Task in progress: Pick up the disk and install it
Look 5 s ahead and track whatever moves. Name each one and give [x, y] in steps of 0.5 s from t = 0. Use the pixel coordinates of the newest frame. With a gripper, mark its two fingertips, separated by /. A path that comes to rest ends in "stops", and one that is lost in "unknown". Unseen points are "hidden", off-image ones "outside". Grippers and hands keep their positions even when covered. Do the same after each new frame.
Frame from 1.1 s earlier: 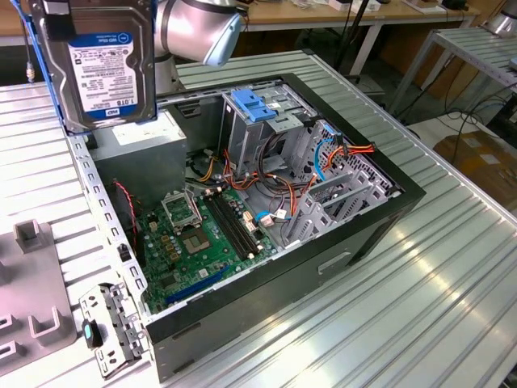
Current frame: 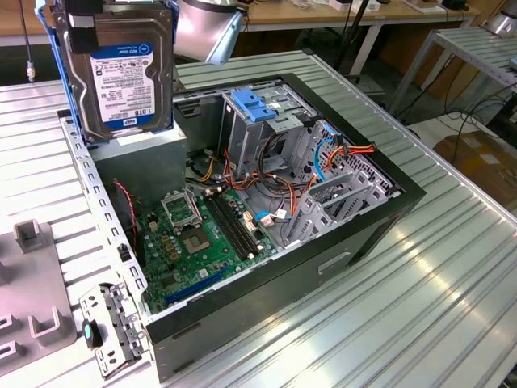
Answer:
hard disk in blue caddy: [114, 71] [130, 72] [146, 74] [162, 75] [176, 77] [188, 80] [197, 82] [201, 83] stops
gripper: [78, 38]/[85, 53] [93, 41]/[100, 56] [118, 41]/[126, 56] [135, 43]/[143, 58] [146, 47]/[155, 62] [161, 51]/[171, 66] [168, 54]/[178, 69] [171, 55]/[181, 70] stops

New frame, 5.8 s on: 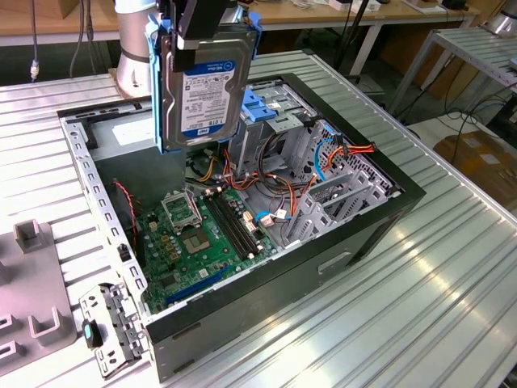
hard disk in blue caddy: [204, 84] [206, 87] [210, 90] [215, 94] [217, 95] [223, 102] [229, 107] [237, 110] [244, 113] [251, 115] [254, 115]
gripper: [173, 56]/[184, 71] [176, 58]/[186, 73] [179, 62]/[189, 77] [183, 65]/[194, 81] [187, 66]/[198, 81] [191, 70]/[202, 86] [200, 82]/[212, 99] [207, 89]/[220, 107] [217, 88]/[230, 105] [225, 87]/[238, 104] [227, 87]/[240, 103]

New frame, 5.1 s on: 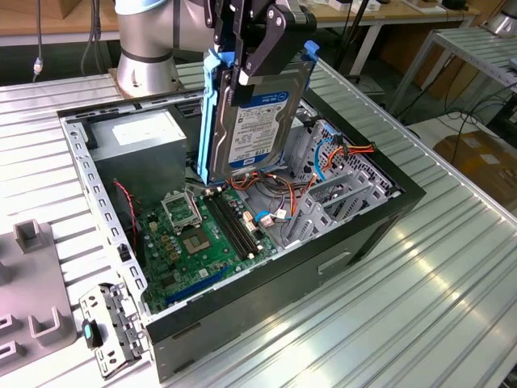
hard disk in blue caddy: [254, 115] [254, 115] [259, 114] [266, 113] [273, 115] [279, 117] [288, 118] [298, 117] [308, 117] [318, 116] [326, 115]
gripper: [227, 87]/[240, 103] [227, 87]/[240, 103] [228, 87]/[241, 103] [239, 85]/[252, 101] [249, 83]/[263, 99] [255, 85]/[268, 101] [264, 95]/[278, 111] [273, 94]/[287, 111] [290, 91]/[305, 107] [305, 88]/[320, 103] [313, 86]/[328, 101]

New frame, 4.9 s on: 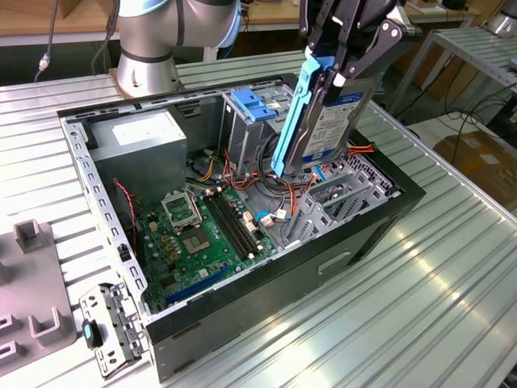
hard disk in blue caddy: [326, 116] [326, 115] [327, 115] [328, 114] [330, 115] [334, 119] [339, 122] [344, 126] [349, 130] stops
gripper: [312, 86]/[327, 101] [315, 86]/[330, 100] [315, 86]/[330, 100] [316, 85]/[330, 100] [316, 84]/[331, 99] [321, 87]/[336, 101] [333, 99]/[348, 114] [337, 102]/[352, 117] [340, 104]/[356, 118] stops

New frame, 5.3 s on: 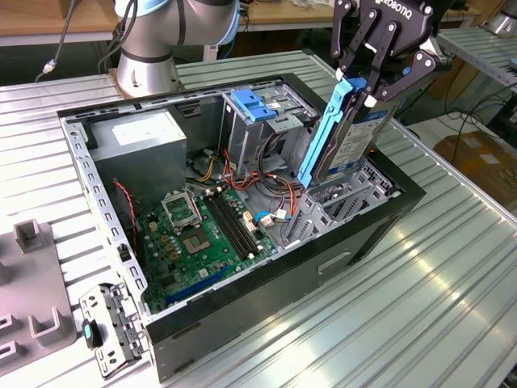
hard disk in blue caddy: [350, 131] [351, 134] [353, 137] [355, 141] [356, 145] [357, 146] [357, 147] [358, 148] stops
gripper: [341, 104]/[356, 118] [341, 107]/[355, 121] [346, 111]/[360, 125] [346, 116]/[361, 130] [347, 119]/[362, 133] [348, 121]/[363, 134] [349, 123]/[364, 137] [350, 126]/[365, 140] stops

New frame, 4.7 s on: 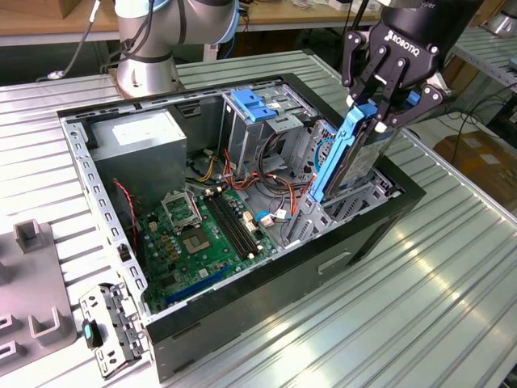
hard disk in blue caddy: [359, 151] [358, 152] [353, 160] [330, 199] [326, 207] stops
gripper: [352, 128]/[367, 141] [351, 129]/[367, 143] [351, 130]/[366, 143] [348, 126]/[370, 146] [345, 138]/[362, 154] [348, 154]/[349, 155] [348, 159]/[348, 159] [347, 161]/[347, 161] [344, 166]/[344, 166] stops

